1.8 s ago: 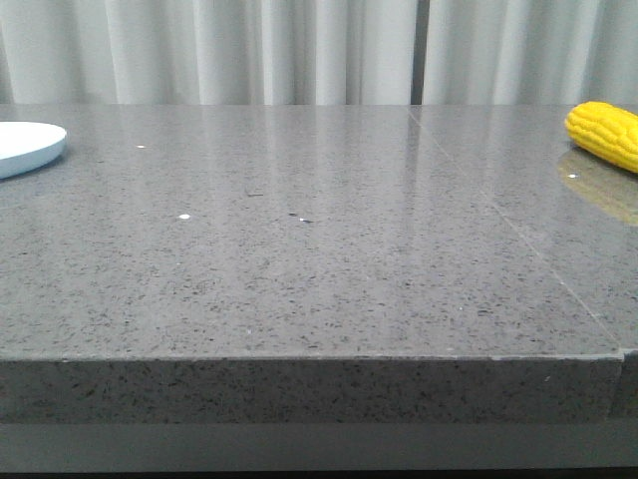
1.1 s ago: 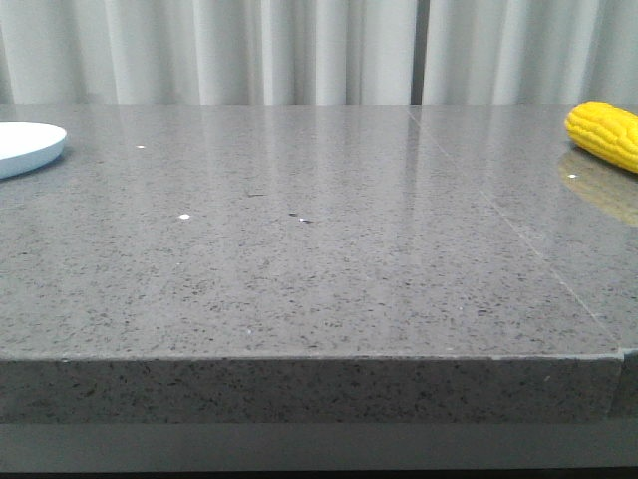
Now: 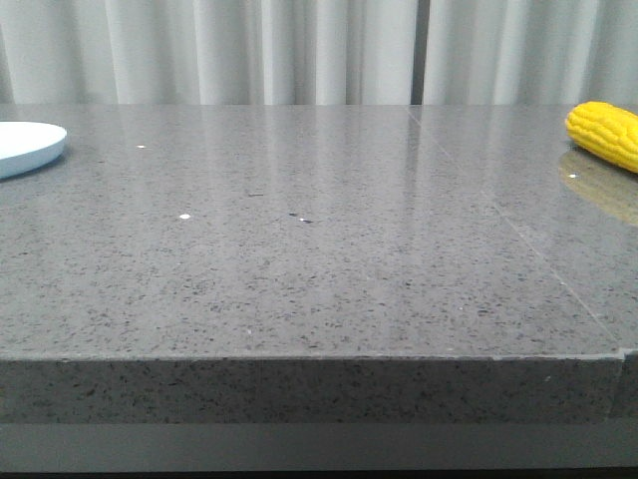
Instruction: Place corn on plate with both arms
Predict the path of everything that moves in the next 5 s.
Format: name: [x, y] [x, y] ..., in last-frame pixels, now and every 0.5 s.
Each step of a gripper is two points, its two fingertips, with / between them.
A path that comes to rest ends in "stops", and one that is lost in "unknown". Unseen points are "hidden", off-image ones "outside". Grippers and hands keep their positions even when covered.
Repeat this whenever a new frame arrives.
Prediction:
light blue plate: [26, 149] [26, 149] [26, 149] [26, 149] [26, 149] [26, 149] [27, 149] [29, 149] [31, 149] [53, 132] [132, 105]
robot's left gripper: outside outside outside outside outside outside outside outside outside outside [39, 31]/[41, 31]

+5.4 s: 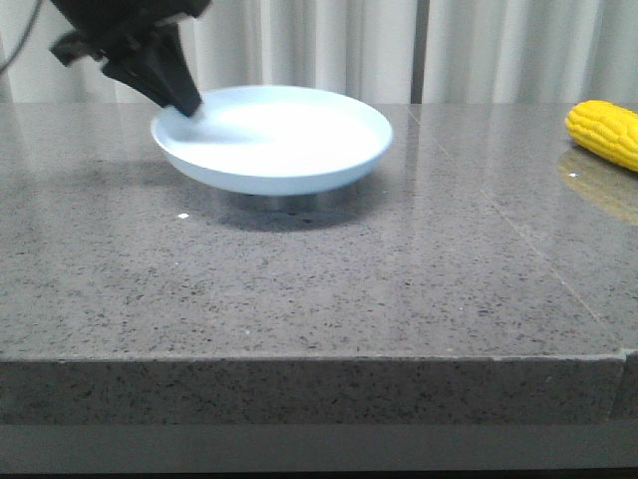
light blue plate: [272, 140] [308, 179] [310, 185] stops
yellow corn cob: [608, 135] [608, 135] [608, 135] [608, 135] [608, 135] [608, 135] [608, 135] [608, 135] [608, 135] [607, 135] [583, 122]
robot's left gripper: [191, 71]/[192, 71] [226, 109]/[235, 107] [206, 92]/[251, 78] outside outside outside outside outside stops
robot's right gripper: outside outside outside outside outside outside outside outside [627, 79]/outside [588, 137]/outside [601, 139]/outside

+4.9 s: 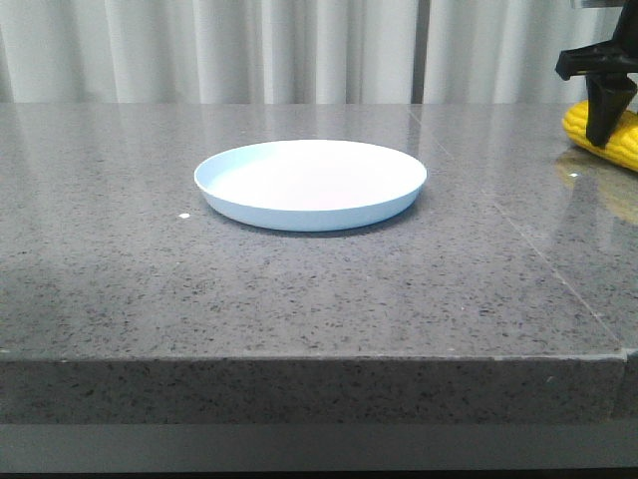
yellow corn cob: [607, 135] [491, 74] [371, 86] [316, 146] [311, 152] stops
robot's right gripper: [600, 139]/outside [529, 38]/[571, 42] [320, 95]/[362, 102] [287, 144]/[340, 153] outside outside outside outside outside stops

